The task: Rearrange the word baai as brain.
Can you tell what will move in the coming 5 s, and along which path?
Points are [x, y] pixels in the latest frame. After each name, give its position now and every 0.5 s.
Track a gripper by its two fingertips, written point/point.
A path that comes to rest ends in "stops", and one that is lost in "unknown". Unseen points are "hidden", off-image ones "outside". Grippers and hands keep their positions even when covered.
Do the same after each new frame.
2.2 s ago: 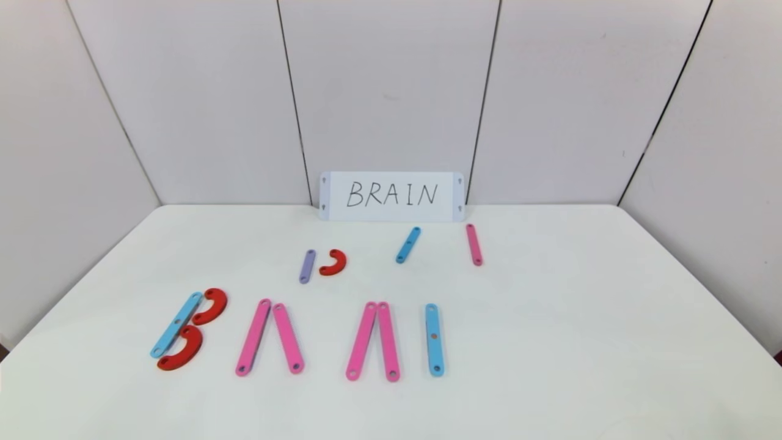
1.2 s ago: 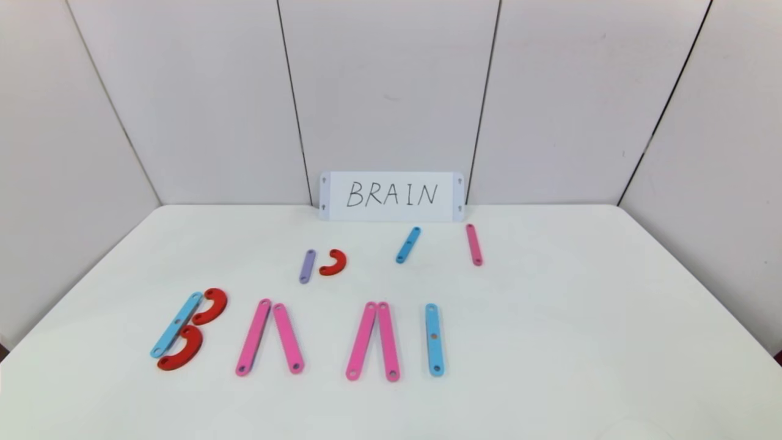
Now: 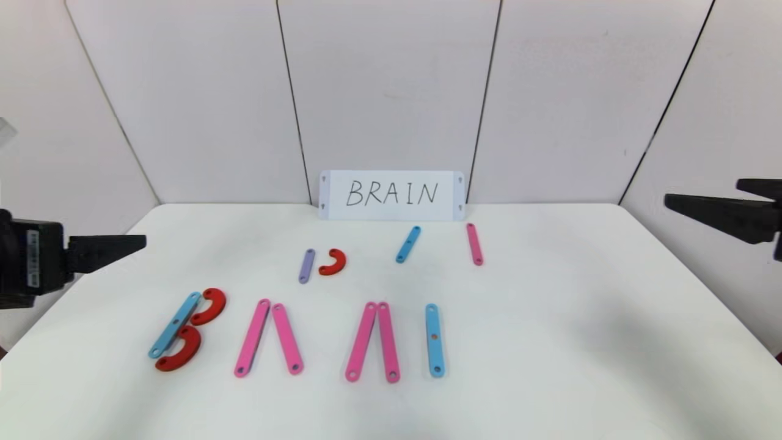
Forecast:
long pink bar: [253, 337] [253, 337] [253, 337] [253, 337] [253, 337] [253, 337] [253, 337] [250, 338] [246, 326] [236, 275] [233, 235]
robot's left gripper: [63, 236]/[144, 242] [137, 274]/[202, 291] [169, 314]/[228, 334] [180, 335]/[236, 357] [192, 340]/[248, 359] [210, 336]/[265, 351] [222, 331]/[270, 341] [245, 334]/[255, 335] [246, 329]/[254, 331] [231, 274]/[240, 274] [227, 223]/[235, 223]
robot's right gripper: [655, 209]/[717, 197] [574, 231]/[620, 219] [548, 249]/[588, 237] [536, 270]/[574, 255] [532, 276]/[570, 260] [532, 277]/[571, 262] stops

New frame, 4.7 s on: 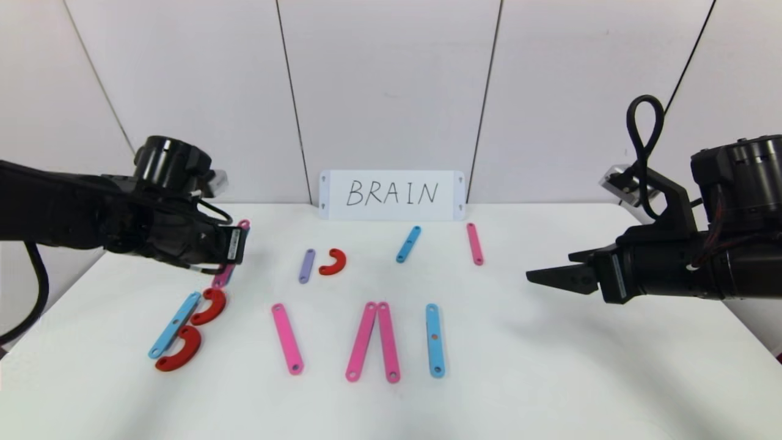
long pink bar: [231, 254] [234, 226] [237, 233] [240, 243] [240, 249] [240, 251] [240, 251] [240, 251] hidden [240, 251] [240, 251]
robot's left gripper: [227, 247]/[235, 247] [231, 222]/[239, 223] [239, 240]/[245, 241] [241, 245]/[248, 246] [230, 244]/[259, 248] [222, 241]/[265, 247] [221, 255]/[273, 256] [237, 289]/[299, 281] [238, 324]/[301, 311] [243, 333]/[305, 320] [255, 336]/[296, 327]

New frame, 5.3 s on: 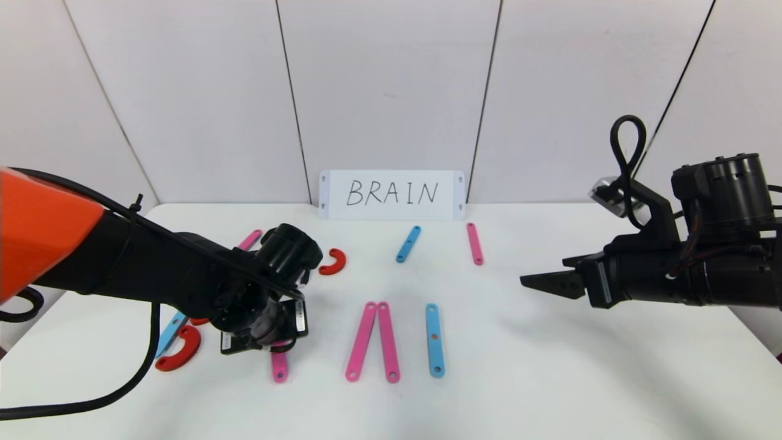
long pink bar: [279, 345] [277, 340] [288, 290] [332, 248] [382, 236] [400, 248] [417, 260] [422, 269] stops
robot's left gripper: [271, 334]/[282, 331] [272, 328]/[281, 326] [284, 276]/[292, 275] [338, 233]/[345, 234] [390, 228]/[396, 229] [414, 240]/[420, 242] [423, 253]/[428, 256] [422, 257]/[434, 263] [412, 252]/[448, 270] [394, 217]/[434, 230] [320, 200]/[364, 210]
robot's right gripper: [527, 287]/[565, 271] [527, 287]/[565, 271] [528, 285]/[567, 270] [531, 284]/[569, 269] [536, 279]/[574, 263] [536, 284]/[574, 266] stops

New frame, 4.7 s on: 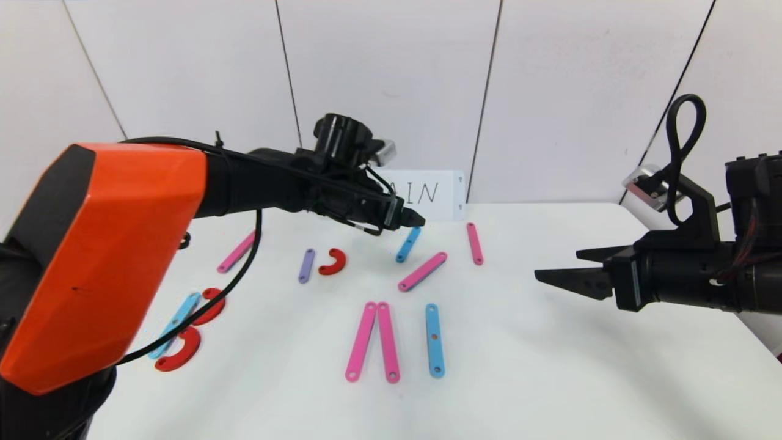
long pink bar: [240, 251] [240, 251] [240, 251] [240, 251] [240, 251] [240, 251] [239, 251] [231, 239] [228, 245] [230, 284] [237, 311]
robot's left gripper: [376, 207]/[417, 218] [295, 197]/[340, 205] [224, 203]/[272, 206] [203, 227]/[250, 229] [211, 245]/[256, 247] [221, 250]/[256, 251] [236, 252]/[242, 253] [227, 241]/[234, 241] [220, 242]/[229, 241] [222, 289]/[232, 288] [241, 319]/[250, 319]
robot's right gripper: [542, 281]/[578, 263] [535, 286]/[572, 269] [530, 290]/[566, 274] [524, 286]/[560, 270] [522, 288]/[559, 272] [521, 290]/[558, 274] stops

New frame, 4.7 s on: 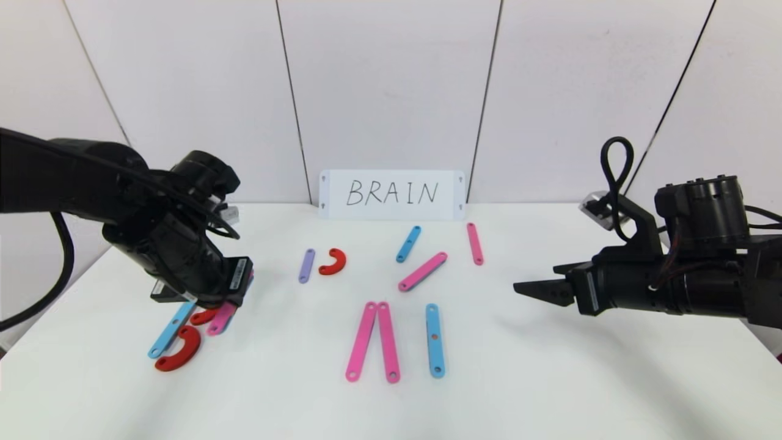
long pink bar: [231, 301] [240, 315] [248, 330] [252, 336] stops
robot's left gripper: [226, 305]/[236, 304] [245, 324]/[254, 324] [247, 332]/[256, 333] [233, 333]/[272, 334] [232, 305]/[290, 305] [258, 254]/[312, 256] [291, 243]/[340, 248] [310, 252]/[357, 260] [321, 254]/[367, 262] [324, 258]/[366, 264] [338, 262]/[351, 264]

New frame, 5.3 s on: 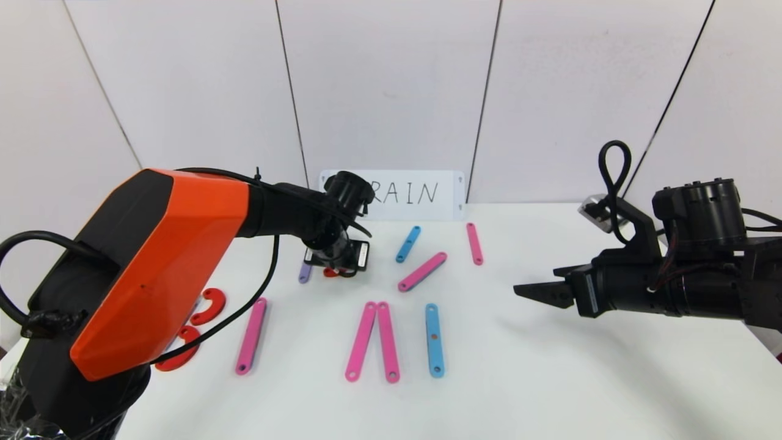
small red curved piece: [336, 263] [333, 263] [331, 252] [304, 285] [285, 308] stops
robot's left gripper: [339, 264]/[346, 265] [338, 259]/[345, 260] [334, 246]/[342, 247] [306, 275]/[314, 275] [289, 296]/[298, 295] [281, 301]/[290, 299] [287, 299]/[296, 298] [288, 301]/[296, 300] [289, 299]/[298, 298] [287, 300]/[299, 299] [271, 295]/[318, 291]

